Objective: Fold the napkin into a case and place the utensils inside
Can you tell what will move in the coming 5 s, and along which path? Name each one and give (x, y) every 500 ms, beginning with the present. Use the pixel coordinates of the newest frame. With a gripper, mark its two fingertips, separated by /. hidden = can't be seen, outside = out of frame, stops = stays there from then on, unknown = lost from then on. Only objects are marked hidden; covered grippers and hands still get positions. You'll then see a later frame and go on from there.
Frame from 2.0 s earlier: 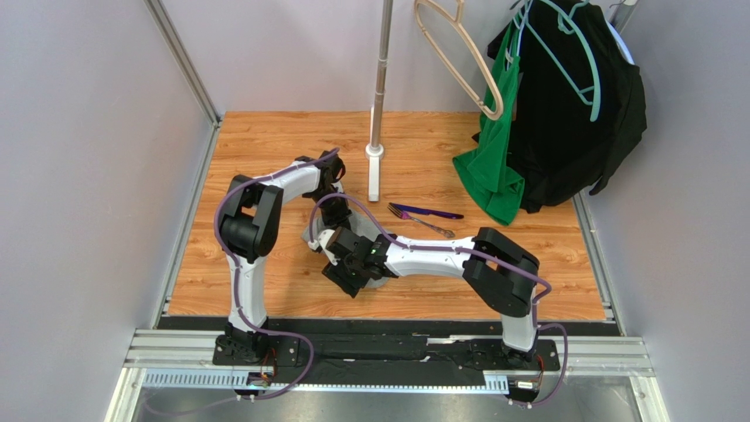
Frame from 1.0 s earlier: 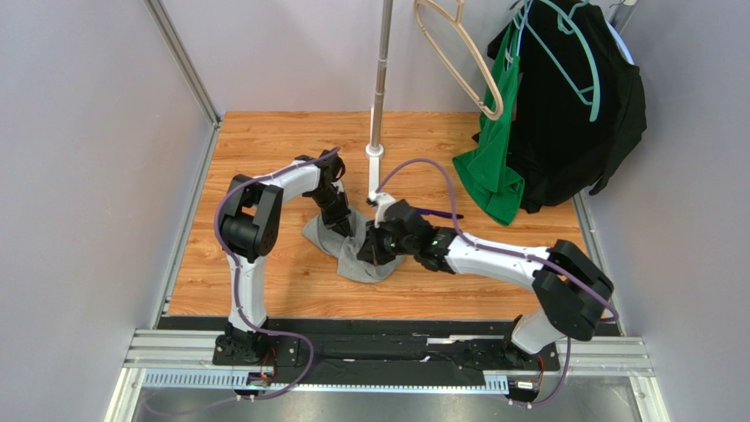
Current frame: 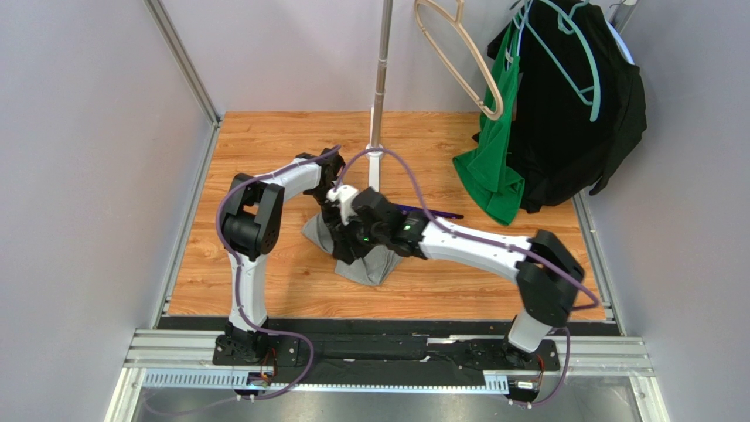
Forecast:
robot's left gripper: (352, 236)/(352, 236) (352, 236)/(352, 236) (352, 236)/(352, 236) (352, 236)/(352, 236) (352, 236)/(352, 236) (352, 236)/(352, 236) (352, 236)/(352, 236) (352, 237)/(352, 237) (350, 246)/(350, 246) (349, 249)/(349, 249) (342, 253)/(342, 253)
robot's right gripper: (335, 257)/(346, 246) (338, 293)/(346, 279) (335, 282)/(342, 269) (338, 274)/(340, 271) (355, 263)/(355, 263) (374, 257)/(374, 257) (378, 238)/(390, 237) (376, 241)/(378, 241) (376, 246)/(377, 246) stops

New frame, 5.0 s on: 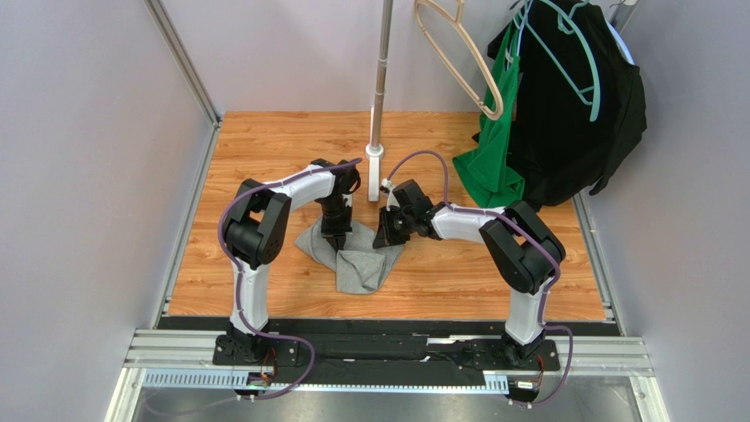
robot's left gripper: (342, 253)/(342, 253) (332, 241)/(351, 240) (322, 266)/(340, 263) (334, 284)/(350, 278) (346, 278)/(346, 278) (367, 254)/(367, 254) (354, 258)/(377, 251) (312, 240)/(312, 240) (313, 247)/(315, 246) (347, 249)/(349, 248) (361, 267)/(361, 267)
robot's right gripper: (374, 247)/(374, 247) (374, 247)/(374, 247) (374, 247)/(374, 247) (374, 247)/(374, 247) (374, 247)/(374, 247) (374, 247)/(374, 247) (382, 245)/(383, 245) (353, 243)/(356, 242) (374, 276)/(376, 275) (376, 235)/(378, 235) (389, 262)/(389, 262)

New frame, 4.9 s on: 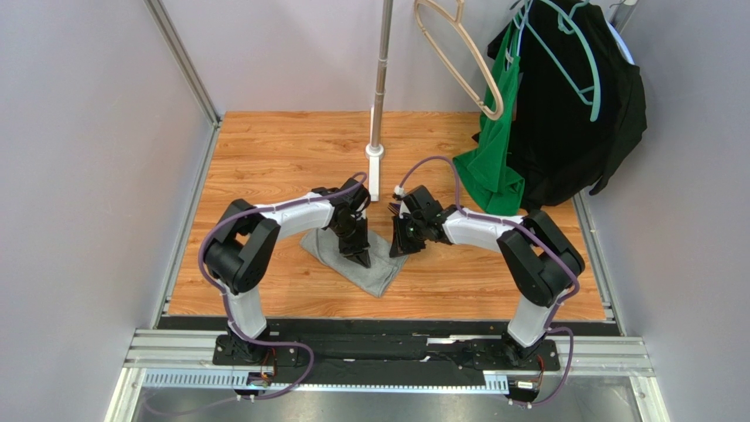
gray cloth napkin: (355, 256) (353, 256) (353, 256) (353, 256) (353, 256) (346, 260) (338, 265) (337, 266) (338, 268) (343, 265) (347, 264)
robot's left gripper: (368, 264)/(369, 264) (334, 260)/(336, 260) (343, 257)/(348, 257) (352, 242)/(360, 241) (349, 250)/(358, 251) (345, 253)/(350, 254) (336, 259)/(336, 259) (335, 259)/(335, 259) (331, 261)/(331, 261) (333, 262)/(333, 262) (336, 255)/(336, 255)
robot's right gripper: (391, 256)/(391, 256) (374, 281)/(374, 281) (364, 237)/(367, 237) (371, 247)/(371, 247) (373, 248)/(373, 248) (373, 248)/(373, 248) (374, 246)/(374, 246) (350, 253)/(350, 253) (352, 264)/(352, 264) (358, 254)/(358, 254) (362, 259)/(365, 259)

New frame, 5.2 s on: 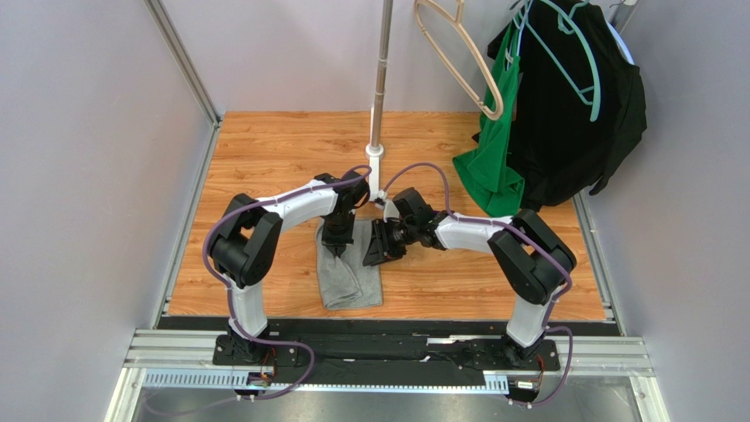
gray cloth napkin: (349, 264) (349, 264) (348, 264) (348, 265) (347, 266) (350, 265) (351, 266) (352, 267) (353, 267) (355, 267) (366, 263)
robot's left gripper: (338, 255)/(338, 255) (340, 257)/(340, 257) (337, 258)/(337, 258) (339, 255)/(339, 255) (334, 259)/(334, 259) (339, 260)/(339, 260) (340, 262)/(340, 262) (338, 231)/(345, 231) (340, 229)/(341, 229) (339, 228)/(342, 228) (343, 220)/(344, 220)
robot's right gripper: (363, 264)/(369, 264) (348, 272)/(359, 271) (339, 280)/(348, 280) (340, 287)/(344, 287) (327, 295)/(328, 295) (333, 295)/(334, 295) (339, 296)/(340, 297) (338, 299)/(343, 300) (340, 300)/(344, 301) (342, 298)/(351, 300) (362, 291)/(380, 291)

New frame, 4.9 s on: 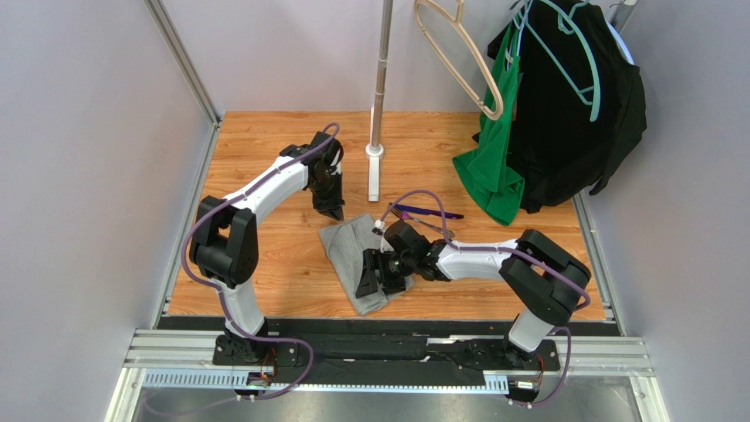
gray cloth napkin: (366, 264) (367, 261) (364, 258) (355, 248) (352, 244) (351, 244) stops
robot's left gripper: (341, 218)/(342, 218) (354, 234)/(354, 234) (347, 233)/(347, 233) (334, 215)/(338, 214) (355, 226)/(366, 225) (354, 225)/(365, 224) (354, 219)/(365, 216) (350, 220)/(362, 214) (352, 221)/(364, 216) (351, 221)/(363, 218) (360, 219)/(360, 219)
robot's right gripper: (357, 295)/(374, 295) (377, 286)/(386, 283) (369, 295)/(369, 295) (352, 270)/(360, 269) (380, 240)/(396, 241) (368, 248)/(380, 248) (368, 246)/(368, 246) stops

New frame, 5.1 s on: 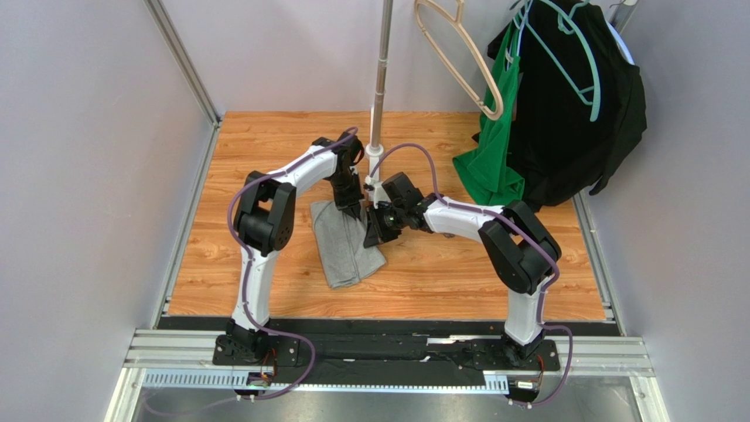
robot's left gripper: (360, 219)/(360, 219) (360, 215)/(360, 215) (351, 219)/(367, 214) (345, 231)/(361, 229) (349, 260)/(367, 263) (353, 257)/(377, 269) (354, 255)/(377, 270) (358, 261)/(361, 262) (349, 262)/(349, 262) (347, 268)/(347, 268) (352, 271)/(352, 271)
robot's right gripper: (364, 245)/(366, 245) (375, 215)/(388, 218) (367, 214)/(382, 218) (378, 245)/(394, 248) (370, 262)/(380, 263) (368, 259)/(369, 259) (364, 254)/(364, 255) (359, 241)/(375, 253) (357, 228)/(375, 238) (351, 222)/(363, 228) (360, 221)/(360, 222)

